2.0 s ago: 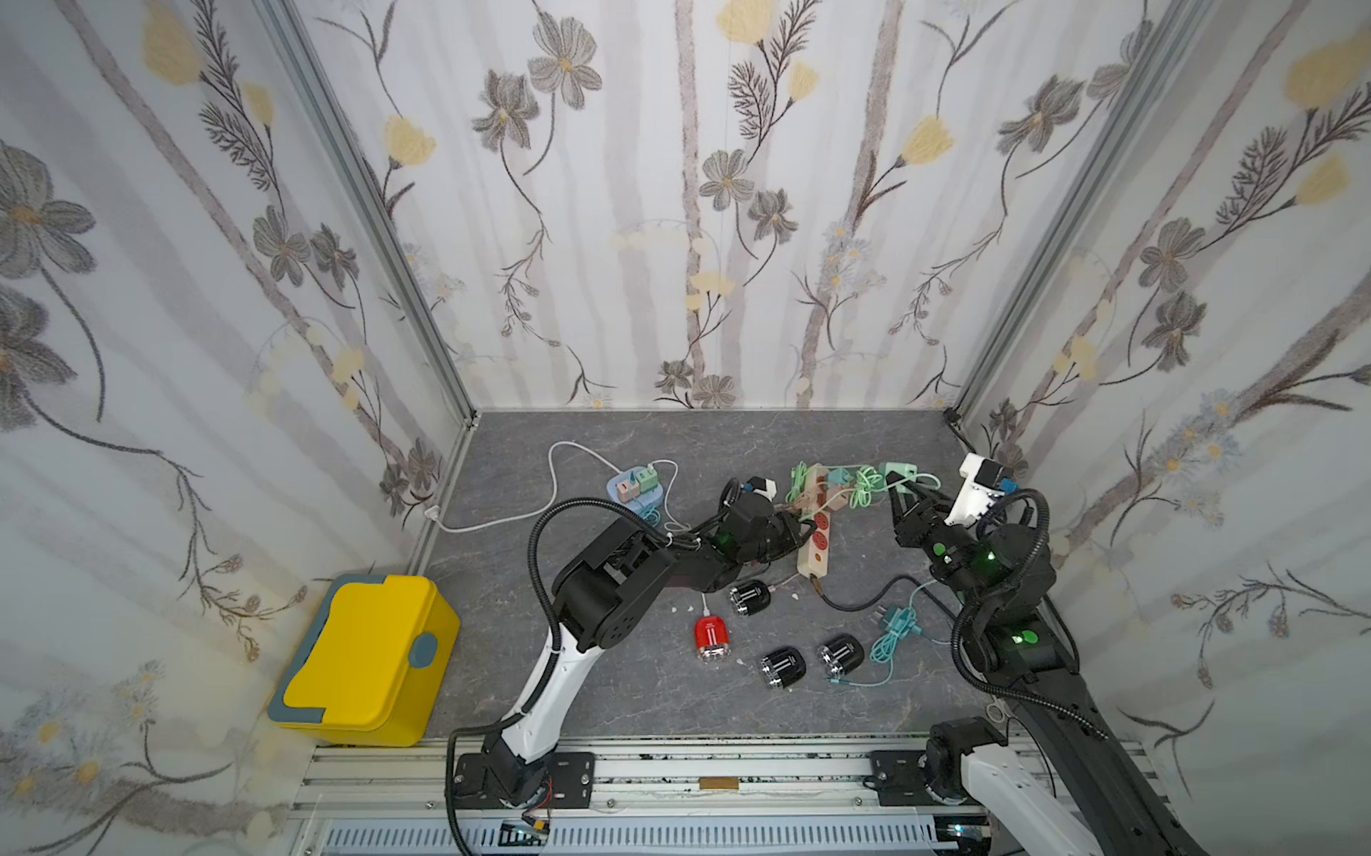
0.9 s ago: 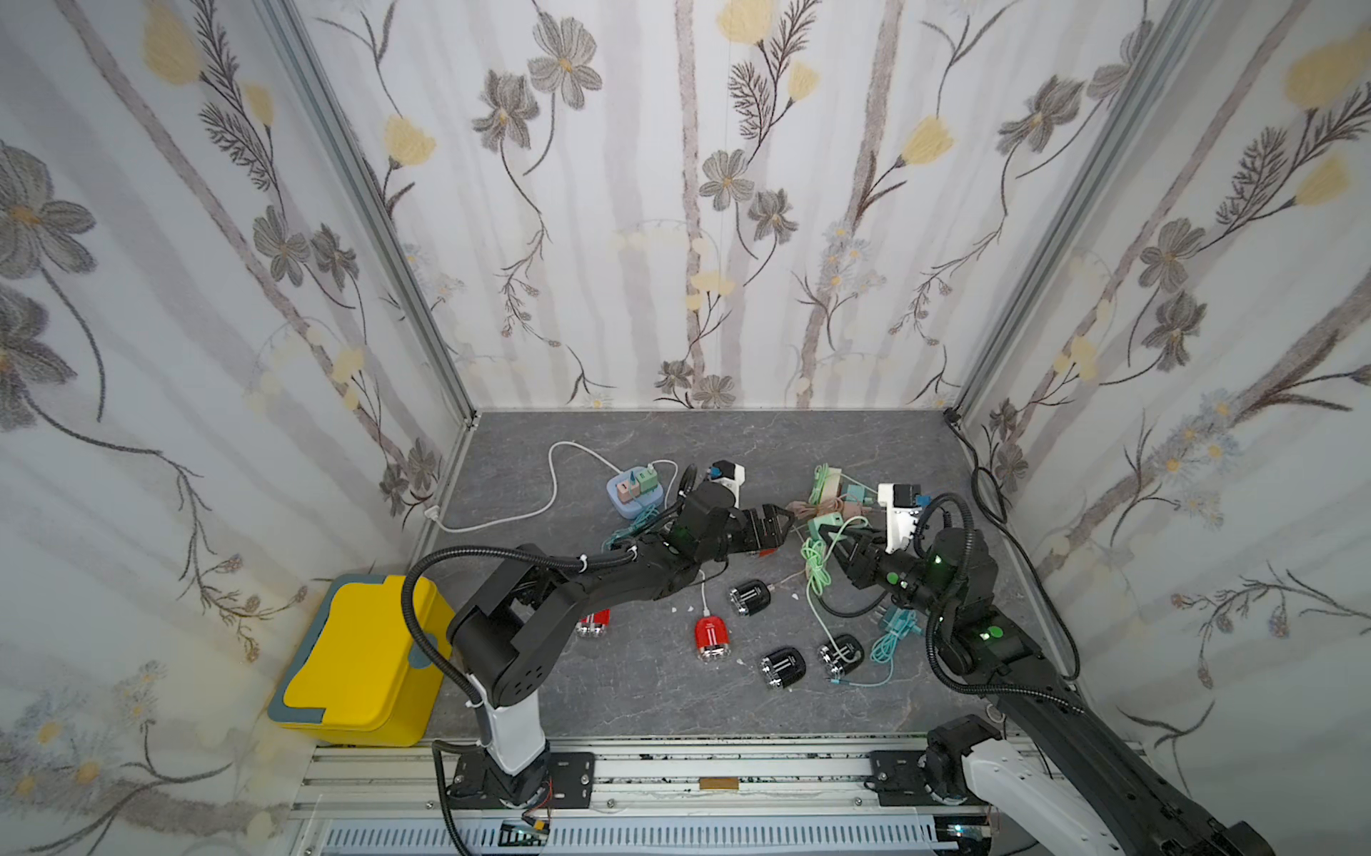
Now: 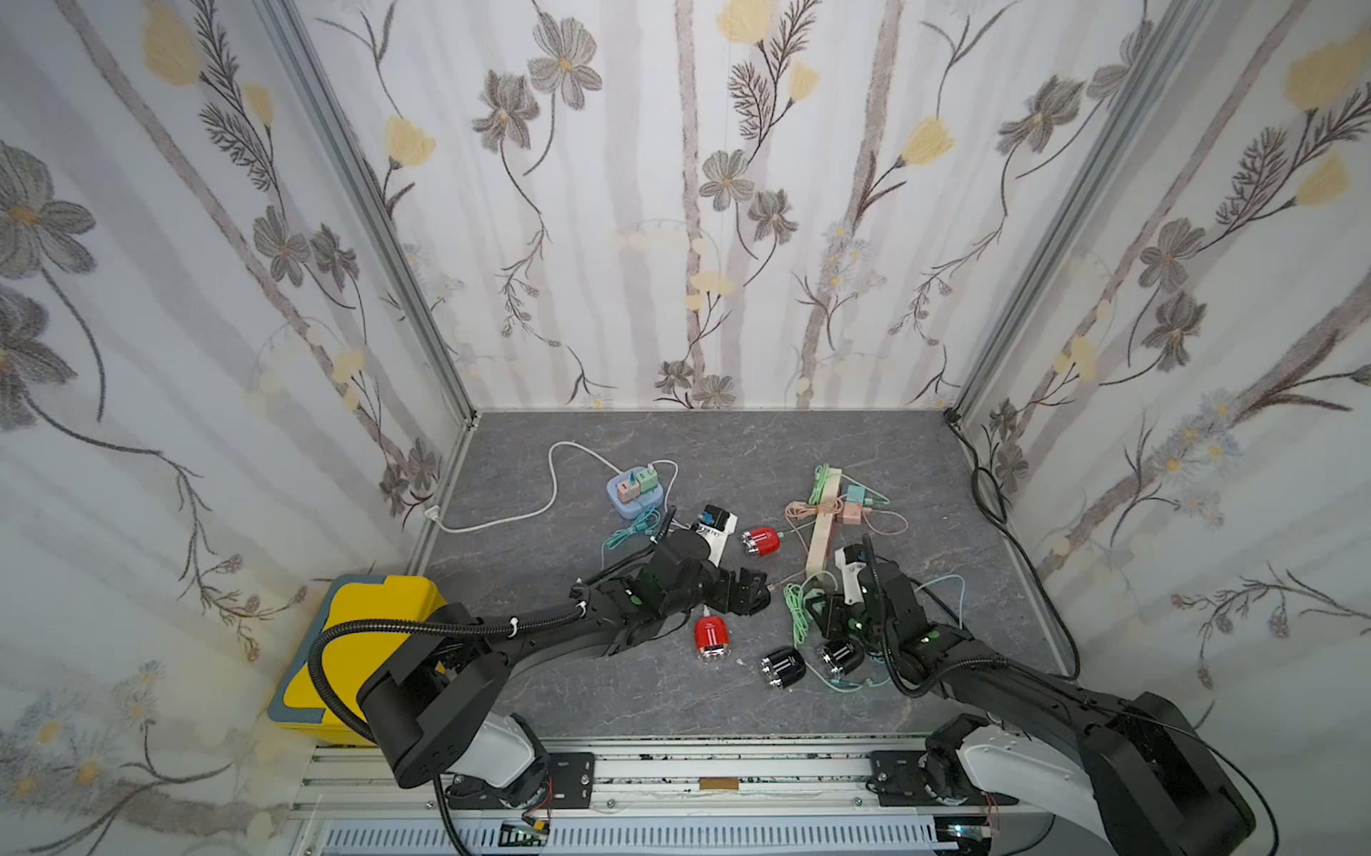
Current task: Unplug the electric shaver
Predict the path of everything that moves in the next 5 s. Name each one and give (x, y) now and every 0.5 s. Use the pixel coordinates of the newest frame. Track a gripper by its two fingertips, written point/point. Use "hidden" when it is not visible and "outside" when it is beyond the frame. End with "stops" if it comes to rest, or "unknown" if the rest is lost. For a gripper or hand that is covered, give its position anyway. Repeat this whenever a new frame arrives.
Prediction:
robot's left gripper: (723, 560)/(764, 578) (726, 564)/(766, 587) (740, 569)/(775, 600) (741, 576)/(773, 611) (743, 586)/(763, 608) (750, 574)/(770, 590) (766, 576)/(786, 592) (770, 574)/(790, 590) (766, 582)/(787, 600) (758, 591)/(779, 608) (755, 599)/(777, 613)
robot's right gripper: (808, 604)/(818, 605) (822, 590)/(847, 593) (859, 540)/(877, 545) (855, 545)/(873, 550) (849, 553)/(865, 558) (822, 552)/(829, 556) (786, 563)/(792, 566) (781, 563)/(785, 565) (795, 548)/(796, 548) (804, 537)/(805, 537) (853, 558)/(854, 558)

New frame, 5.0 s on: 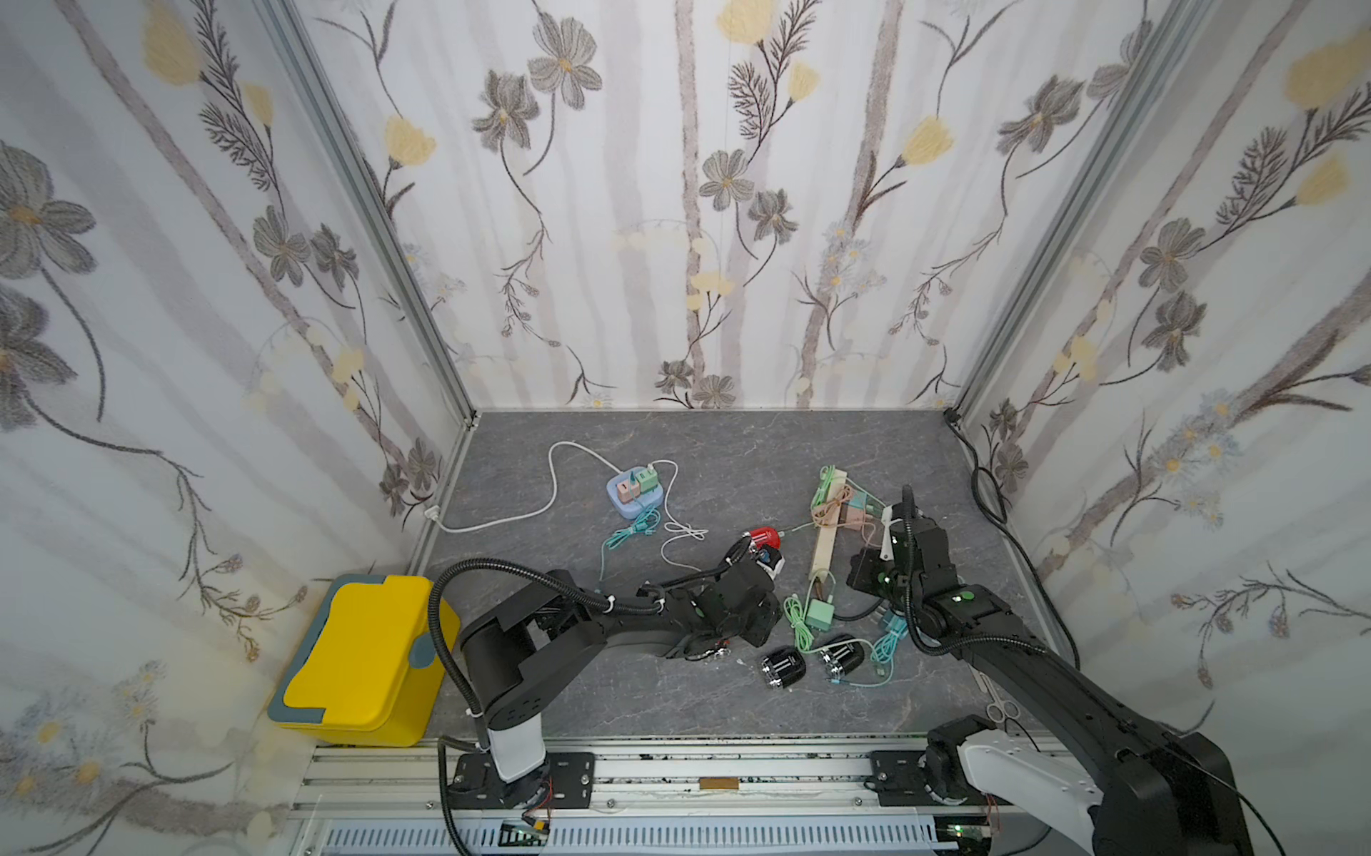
black electric shaver: (760, 614) (752, 628) (738, 650) stops
robot's left gripper: (755, 600)/(777, 614) (750, 619)/(771, 635) (729, 636)/(751, 651) (723, 643)/(748, 661) (712, 634)/(758, 663) (728, 578)/(776, 595) (763, 538)/(805, 548) (796, 517)/(836, 526) (806, 512)/(845, 518) (825, 530)/(867, 547) (803, 504)/(845, 517)
robot's right gripper: (854, 560)/(856, 560) (862, 572)/(864, 572) (857, 574)/(859, 575) (853, 576)/(856, 577) (847, 590)/(851, 591) (871, 600)/(878, 604) (915, 591)/(924, 599) (911, 578)/(933, 600) (899, 573)/(922, 593) (894, 575)/(916, 594) (888, 563)/(903, 577)

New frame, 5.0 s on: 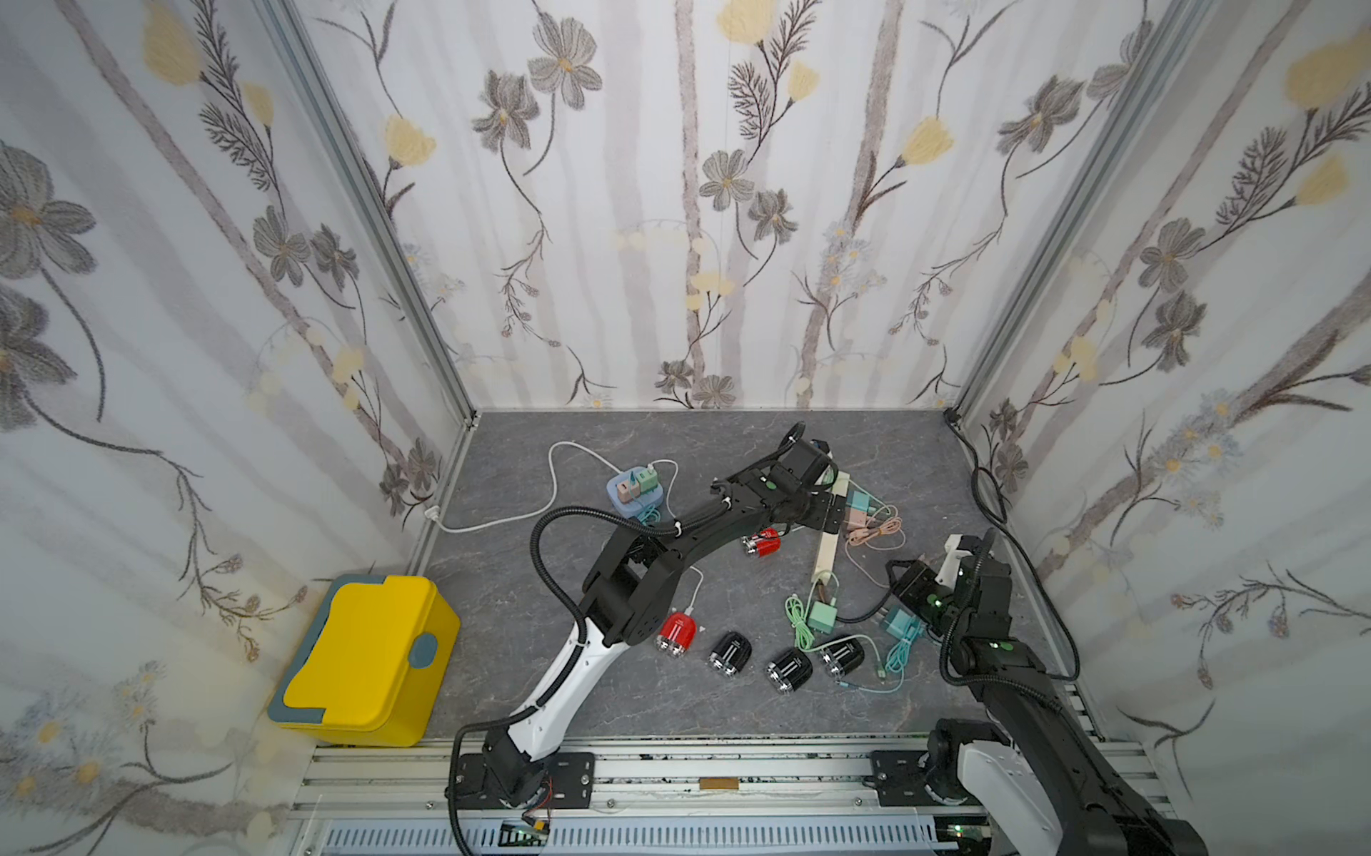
beige power strip with red sockets: (831, 529) (832, 529) (829, 526) (816, 520) (784, 512) (769, 508) stops
pink charger plug: (857, 520) (859, 521) (857, 521) (846, 517) (814, 502) (797, 488) (797, 489) (799, 492) (799, 494) (798, 490) (795, 482)
teal charger plug: (861, 503) (862, 504) (861, 503) (851, 498) (822, 482) (801, 467) (802, 467) (803, 470) (801, 474) (801, 469) (793, 463)
robot's left gripper: (803, 504)/(845, 517) (815, 513)/(853, 524) (806, 516)/(838, 528) (815, 521)/(830, 527) (782, 501)/(795, 504) (769, 506)/(780, 505) (769, 510)/(780, 509) (770, 516)/(780, 515) (768, 519)/(778, 518) (768, 510)/(778, 509) (768, 507)/(780, 507)
robot's right gripper: (888, 563)/(903, 577) (880, 549)/(894, 561) (880, 549)/(894, 562) (880, 551)/(893, 563) (859, 537)/(870, 546) (821, 511)/(829, 519) (802, 494)/(812, 506) (792, 486)/(800, 495) (798, 493)/(802, 498) (793, 481)/(797, 487) (789, 475)/(798, 480)

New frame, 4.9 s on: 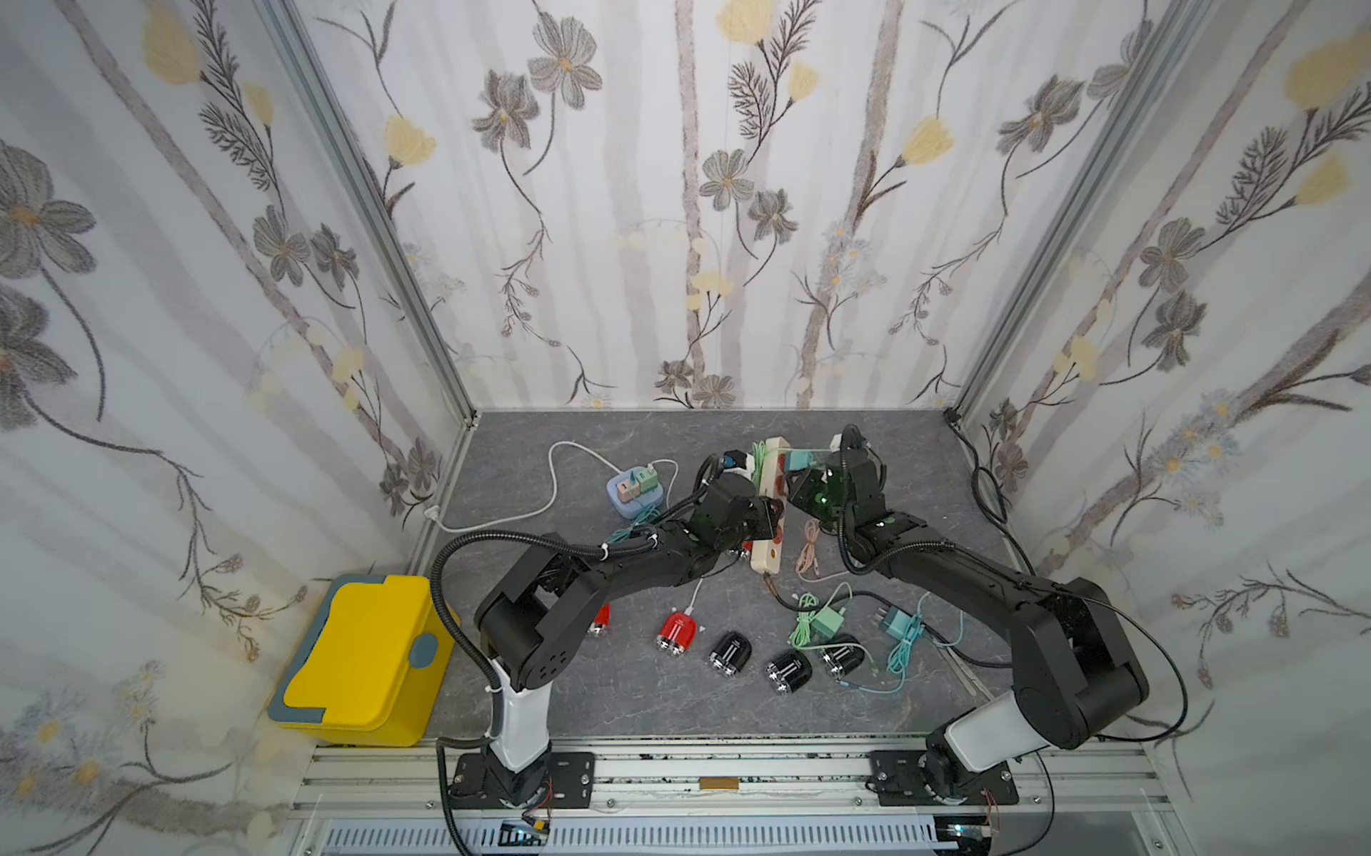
beige power strip with red sockets: (771, 507) (748, 518) (739, 509) (735, 503) (738, 492) (739, 481) stops
pink charger plug: (795, 481) (797, 484) (799, 473) (788, 452) (762, 461) (730, 493) (728, 564) (756, 606) (760, 611) (764, 615) (768, 619)
teal charger plug: (799, 460) (771, 475) (763, 462) (752, 454) (755, 440) (754, 432) stops
robot's left gripper: (768, 508)/(779, 507) (746, 519)/(757, 517) (736, 509)/(746, 506) (732, 502)/(741, 498) (736, 489)/(744, 484) (738, 480)/(745, 475) (733, 475)/(741, 471) (731, 479)/(739, 474) (730, 481)/(738, 476) (733, 474)/(740, 469) (737, 473)/(744, 468)
robot's right gripper: (788, 475)/(797, 480) (791, 479)/(799, 484) (794, 465)/(800, 468) (783, 446)/(789, 444) (756, 457)/(758, 448) (727, 490)/(728, 482) (722, 561)/(725, 556) (744, 603)/(752, 602) (761, 596)/(784, 594) (769, 539)/(787, 537) (750, 511)/(773, 509)

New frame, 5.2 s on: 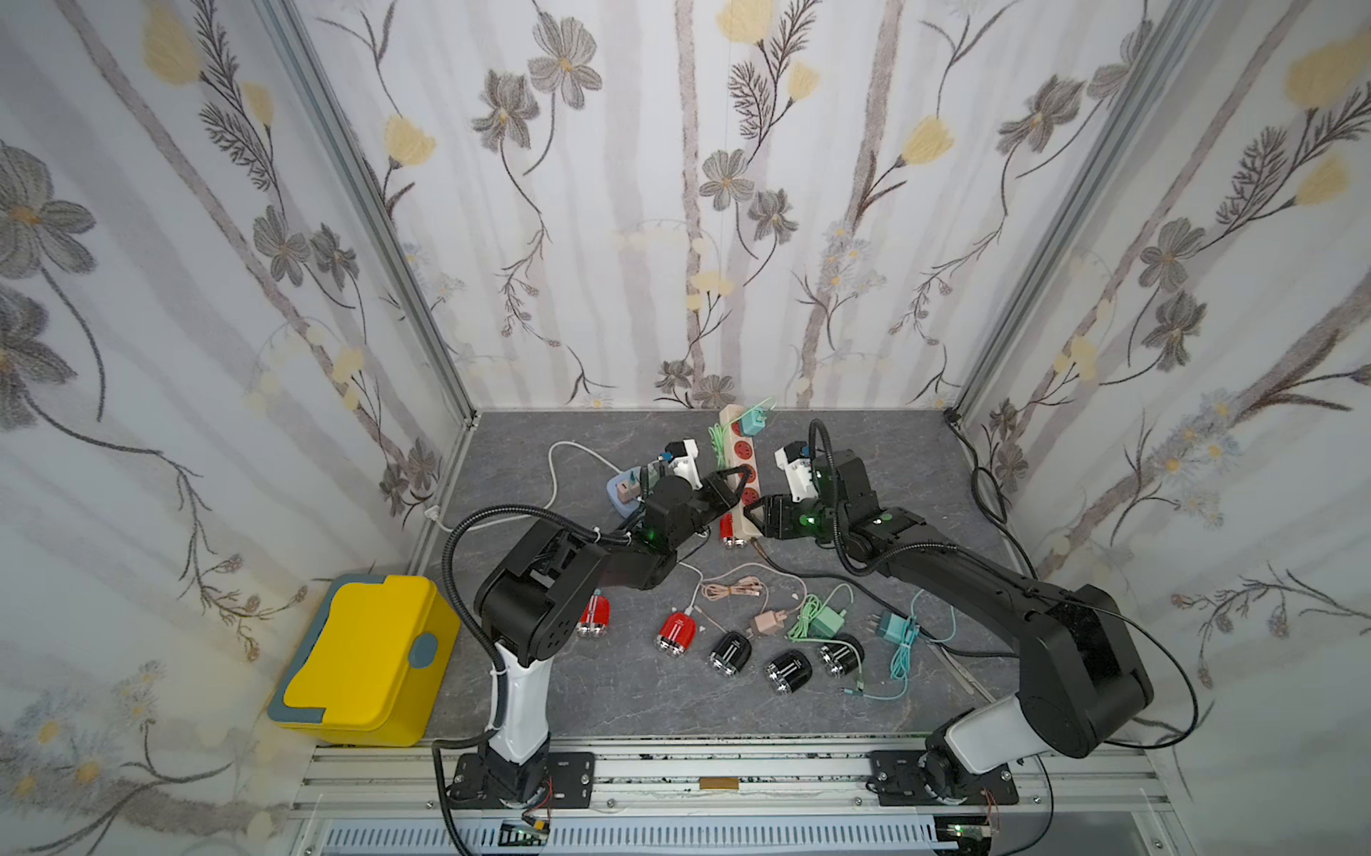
beige power strip with red sockets: (739, 471) (740, 468) (761, 463) (794, 472) (817, 495) (816, 509) (793, 506) stops
red shaver with white cable: (677, 631) (677, 631) (677, 631) (677, 631) (677, 631) (677, 631) (677, 631) hidden (655, 627) (632, 625) (623, 625)
teal charger plug: (752, 422) (752, 420) (768, 415) (798, 425) (816, 450) (813, 464) (785, 464) stops
robot's left gripper: (740, 473)/(746, 469) (741, 474)/(748, 469) (738, 469)/(749, 461) (710, 481)/(745, 467) (697, 511)/(739, 508) (714, 555)/(757, 560) (672, 573)/(720, 572) (652, 619)/(697, 624) (645, 617)/(683, 619) (597, 609)/(631, 600) (607, 584)/(653, 570)
robot's right gripper: (745, 511)/(769, 509) (735, 515)/(760, 514) (749, 510)/(767, 509) (786, 517)/(805, 515) (822, 537)/(843, 535) (824, 548)/(845, 544) (794, 545)/(813, 540) (791, 541)/(825, 533) (797, 534)/(829, 529) (728, 587)/(749, 573) (704, 596)/(729, 580)

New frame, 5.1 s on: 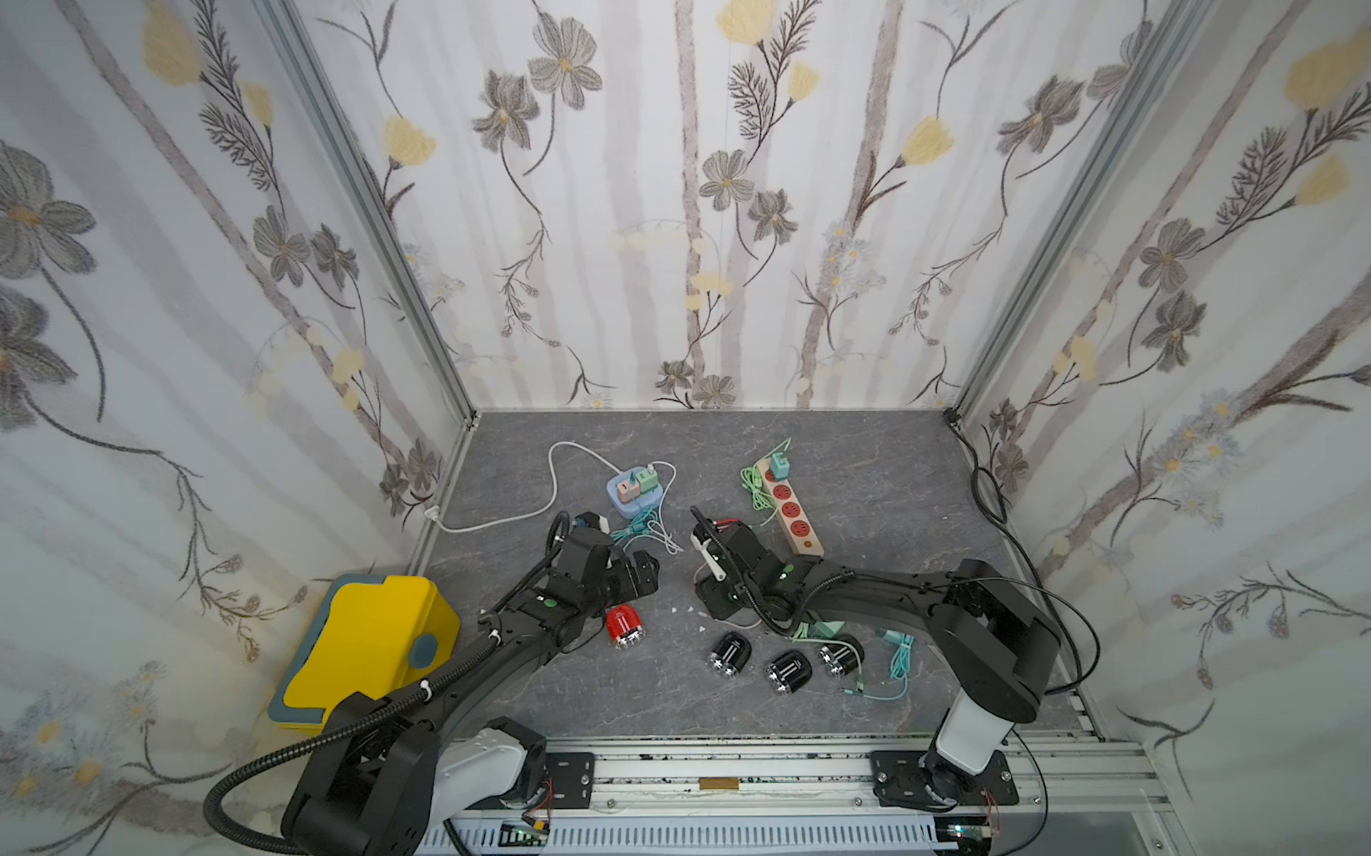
red shaver with green cable: (726, 531) (726, 531) (726, 531) (727, 531) (728, 531) (728, 531) hidden hidden (735, 546) (739, 547) (747, 550)
robot's left gripper: (610, 580)/(656, 565) (625, 559)/(668, 547) (654, 527)/(697, 532) (684, 505)/(724, 522) (722, 489)/(758, 516) (726, 507)/(757, 534) (723, 524)/(749, 548) (723, 531)/(745, 552) (726, 532)/(745, 548) (731, 547)/(750, 563) (742, 546)/(762, 562)
robot's right gripper: (699, 591)/(723, 575) (710, 594)/(726, 583) (750, 617)/(765, 609) (767, 595)/(788, 589) (799, 561)/(819, 560) (803, 566)/(822, 566) (801, 569)/(820, 569) (801, 569)/(821, 569) (793, 552)/(809, 555) (771, 534)/(779, 539) (763, 535)/(769, 540)

